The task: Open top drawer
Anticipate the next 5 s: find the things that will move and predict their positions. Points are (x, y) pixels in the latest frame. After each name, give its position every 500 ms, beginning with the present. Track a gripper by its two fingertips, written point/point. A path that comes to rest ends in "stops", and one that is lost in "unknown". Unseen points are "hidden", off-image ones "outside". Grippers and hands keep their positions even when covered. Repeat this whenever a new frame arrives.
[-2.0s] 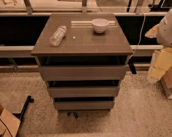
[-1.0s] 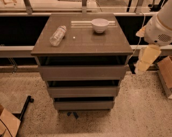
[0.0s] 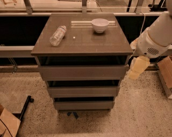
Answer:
robot gripper with yellow fingers: (130, 45)/(129, 81) (120, 52)/(118, 85) (114, 56)/(112, 86) (112, 58)/(109, 87) (109, 60)/(106, 87) (109, 60)/(105, 85) (109, 62)/(105, 83) (109, 63)/(105, 81) (107, 66)/(105, 76) (106, 70)/(106, 75) (106, 70)/(105, 75)

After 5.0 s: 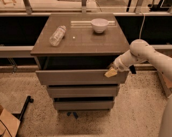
grey top drawer: (83, 72) (83, 72) (83, 72) (83, 73) (83, 74) (83, 75) (83, 75) (83, 75) (83, 76) (83, 78) (83, 80)
robot gripper with yellow fingers: (106, 70)/(105, 75) (106, 70)/(105, 76) (106, 68)/(103, 78) (111, 67)/(105, 88) (111, 69)/(106, 88) (110, 72)/(106, 87) (108, 77)/(107, 85) (109, 73)/(106, 89) (110, 74)/(108, 93) (113, 79)/(112, 98) (117, 83)/(117, 103)

